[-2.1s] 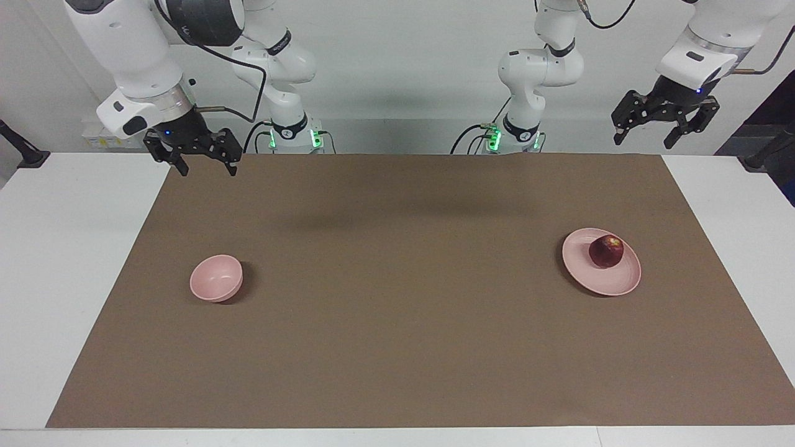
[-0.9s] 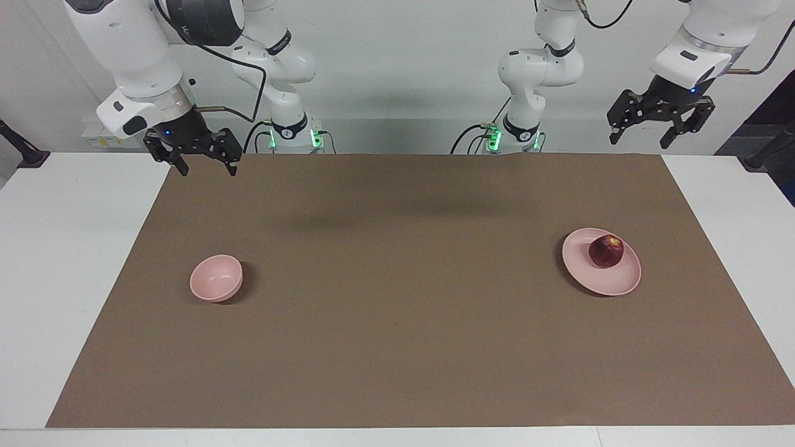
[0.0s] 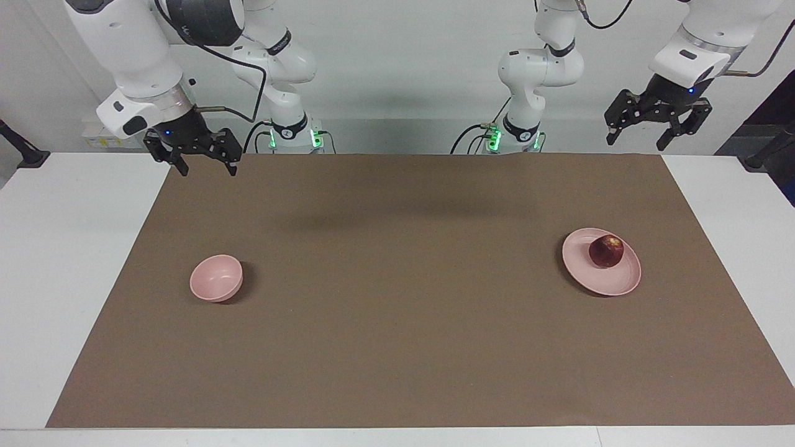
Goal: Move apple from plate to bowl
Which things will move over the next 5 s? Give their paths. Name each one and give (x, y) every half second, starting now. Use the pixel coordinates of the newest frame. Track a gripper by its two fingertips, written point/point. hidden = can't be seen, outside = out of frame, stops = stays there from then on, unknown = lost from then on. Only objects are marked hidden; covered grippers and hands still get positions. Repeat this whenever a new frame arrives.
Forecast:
robot's left gripper: (612, 142)/(659, 147) (611, 146)/(657, 152) (614, 146)/(660, 152) (609, 156)/(654, 162) (617, 181)/(659, 187) (621, 201)/(661, 206) (609, 221)/(648, 225) (607, 245)/(643, 247) (598, 249)/(628, 251) (593, 249)/(620, 250) (594, 250)/(618, 251)
robot's right gripper: (188, 172)/(233, 172) (188, 172)/(233, 172) (188, 172)/(233, 172) (188, 172)/(233, 172) (188, 172)/(233, 172) (188, 172)/(233, 172) (186, 172)/(231, 172) (184, 172)/(229, 172) (186, 172)/(230, 173) (222, 165)/(258, 172) (269, 158)/(292, 174)

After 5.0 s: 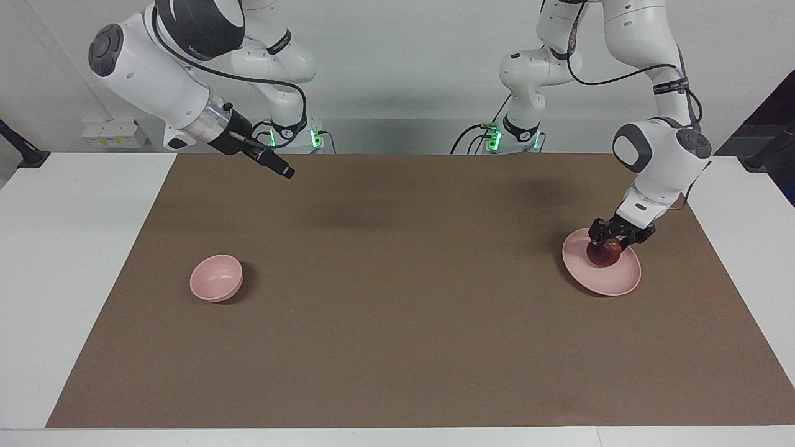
dark red apple: (604, 252) (600, 258) (551, 260) (491, 251) (453, 236) (429, 225) (420, 220) (419, 219) (416, 214) stops
robot's left gripper: (594, 250)/(618, 251) (591, 256)/(617, 258) (541, 257)/(565, 263) (483, 245)/(505, 253) (445, 230)/(463, 240) (424, 218)/(438, 228) (415, 211)/(428, 222) (416, 211)/(429, 222) (409, 207)/(423, 217) (410, 206)/(424, 217) (411, 201)/(430, 217)
robot's right gripper: (267, 158)/(291, 174) (311, 166)/(328, 187) (356, 170)/(370, 193) (362, 170)/(376, 194) (362, 184)/(373, 210) (378, 206)/(383, 236) (398, 211)/(402, 241) (406, 209)/(411, 239) (413, 205)/(419, 234) stops

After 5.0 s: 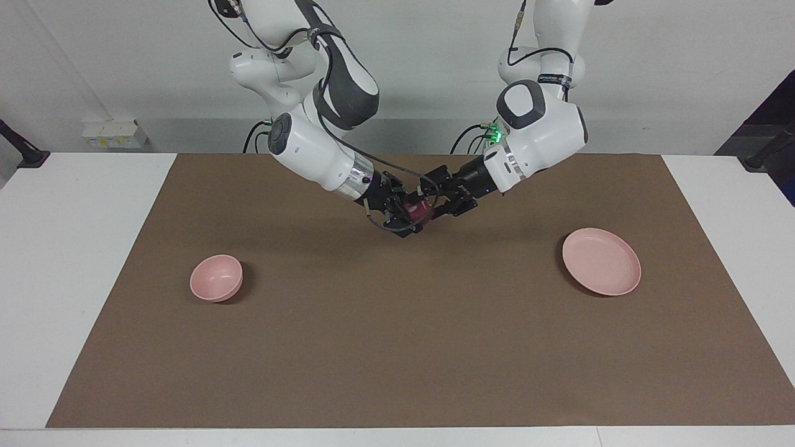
dark red apple: (415, 210) (412, 213) (402, 214) (373, 218) (324, 224) (256, 230) (212, 249) (212, 271) (217, 278) stops
robot's left gripper: (411, 201)/(429, 216) (425, 206)/(451, 223) (500, 238)/(534, 248) (547, 240)/(588, 249) (568, 192)/(613, 202) (602, 163)/(649, 172) (604, 132)/(652, 142) (612, 135)/(660, 142) stops
robot's right gripper: (414, 206)/(420, 230) (412, 209)/(418, 233) (400, 211)/(405, 235) (370, 216)/(377, 239) (321, 222)/(329, 244) (244, 229)/(253, 250) (198, 251)/(209, 271) (206, 270)/(217, 290) (195, 269)/(211, 292) (171, 256)/(203, 267) (169, 216)/(207, 222)

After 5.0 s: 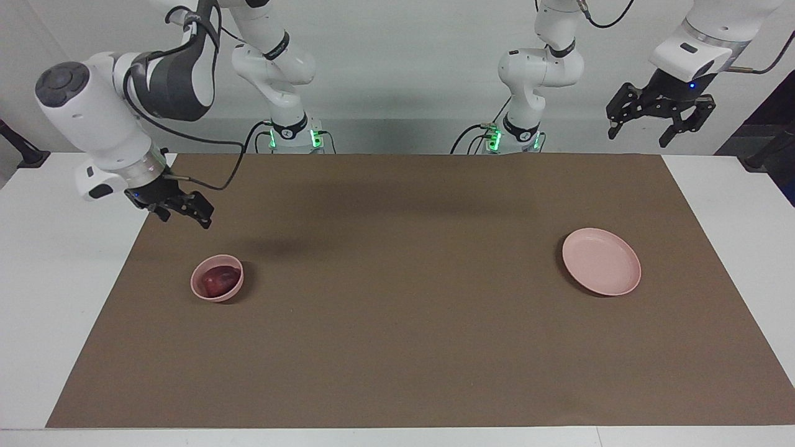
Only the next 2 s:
robot's right gripper: (168, 218)/(207, 224) (168, 173)/(208, 179) (171, 176)/(212, 179) (175, 166)/(217, 169) (170, 167)/(212, 170)

